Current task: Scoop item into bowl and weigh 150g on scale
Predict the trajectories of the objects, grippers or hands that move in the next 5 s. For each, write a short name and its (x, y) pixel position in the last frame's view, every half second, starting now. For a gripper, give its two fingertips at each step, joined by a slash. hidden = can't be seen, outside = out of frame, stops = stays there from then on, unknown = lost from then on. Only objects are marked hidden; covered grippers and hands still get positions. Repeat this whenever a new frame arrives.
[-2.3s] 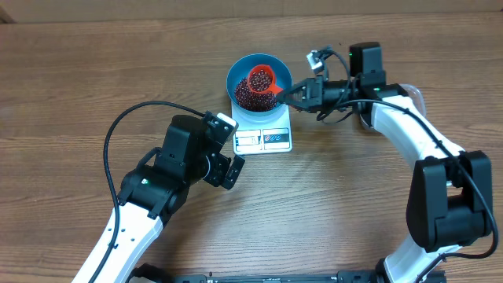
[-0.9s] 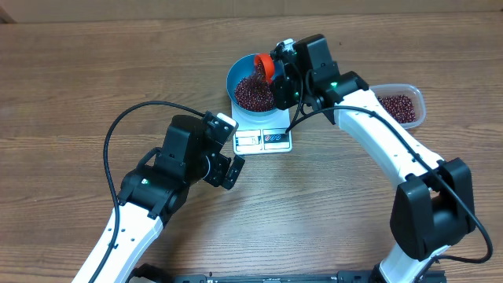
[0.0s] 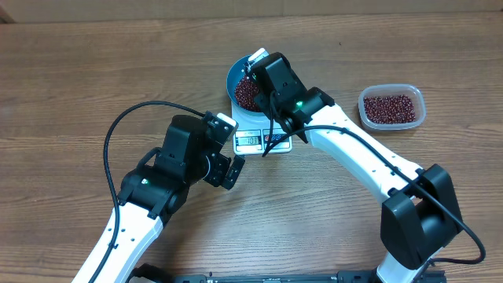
red measuring scoop: hidden (314, 45) (386, 59) (399, 95) (386, 109) (380, 108) (382, 107) (391, 107) (394, 103) (392, 96) (359, 89)
robot's right gripper: (274, 85)/(274, 85) (312, 59)/(312, 59) (399, 77)/(399, 77) (394, 109)/(394, 109) (386, 114)/(386, 114) (373, 120)/(373, 120) (375, 117)/(375, 117) (391, 119)/(391, 119) (397, 118)/(397, 118) (397, 110)/(397, 110) (363, 106)/(363, 106)

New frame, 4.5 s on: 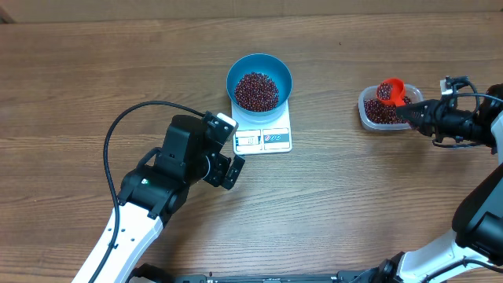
red measuring scoop: (395, 96) (362, 90) (318, 76) (280, 78) (266, 83) (264, 75) (267, 66) (289, 45) (388, 50) hidden hidden
robot's right gripper: (397, 111)/(397, 111) (365, 107)/(365, 107) (323, 90)/(323, 90) (286, 95)/(286, 95) (272, 100)/(272, 100) (273, 90)/(273, 90) (278, 86)/(278, 86) (288, 77)/(288, 77) (393, 74)/(393, 74) (405, 113)/(405, 113) (401, 120)/(401, 120)

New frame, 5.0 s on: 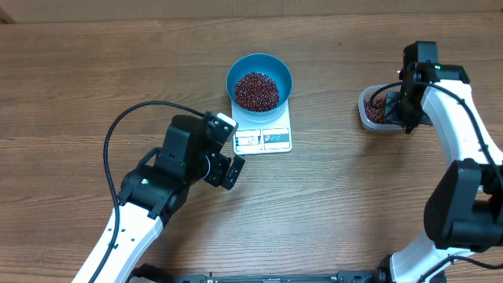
red measuring scoop: hidden hidden hidden (380, 112) (386, 111) (396, 108) (402, 104) (398, 95) (378, 86) (339, 83) (300, 79)
robot's right gripper: (401, 120)/(401, 120) (401, 117)/(401, 117) (388, 122)/(388, 122) (374, 121)/(374, 121) (381, 121)/(381, 121) (392, 121)/(392, 121) (403, 118)/(403, 118) (401, 112)/(401, 112) (379, 106)/(379, 106) (346, 102)/(346, 102) (309, 96)/(309, 96)

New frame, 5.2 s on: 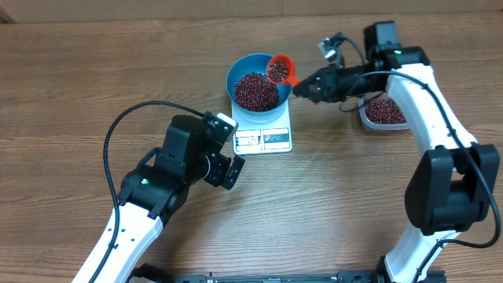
red measuring scoop: (286, 74) (266, 80) (268, 79) (268, 77) (268, 76) (268, 76) (264, 79) (261, 80) hidden hidden (264, 68)
robot's right gripper: (295, 91)/(295, 91) (274, 96)/(274, 96) (273, 93)/(273, 93) (274, 93)/(274, 93) (274, 93)/(274, 93) (277, 92)/(277, 92) (268, 97)/(268, 97) (272, 94)/(272, 94) (277, 89)/(277, 89) (278, 84)/(278, 84) (276, 84)/(276, 84)

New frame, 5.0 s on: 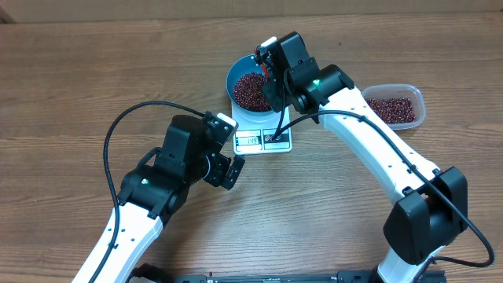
red measuring scoop: (264, 68) (269, 62) (324, 43) (401, 44) (419, 65) (409, 82) (403, 102) (390, 118) stops
robot's right gripper: (276, 84)/(276, 84) (277, 83)/(277, 83) (329, 60)/(329, 60) (415, 67)/(415, 67) (412, 84)/(412, 84) (399, 102)/(399, 102) (393, 109)/(394, 111) (388, 108)/(393, 118) (382, 102)/(397, 130) (387, 109)/(408, 138) (399, 120)/(424, 149)

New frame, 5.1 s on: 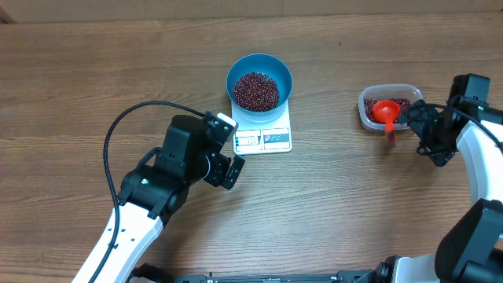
robot's right gripper: (402, 121)/(428, 150) (403, 114)/(431, 141) (406, 96)/(440, 117) (405, 115)/(444, 129) (403, 119)/(442, 133) (400, 110)/(441, 120) (389, 102)/(438, 102) (376, 138)/(421, 137) (364, 155)/(405, 153) (362, 158)/(402, 156) (362, 158)/(402, 156)

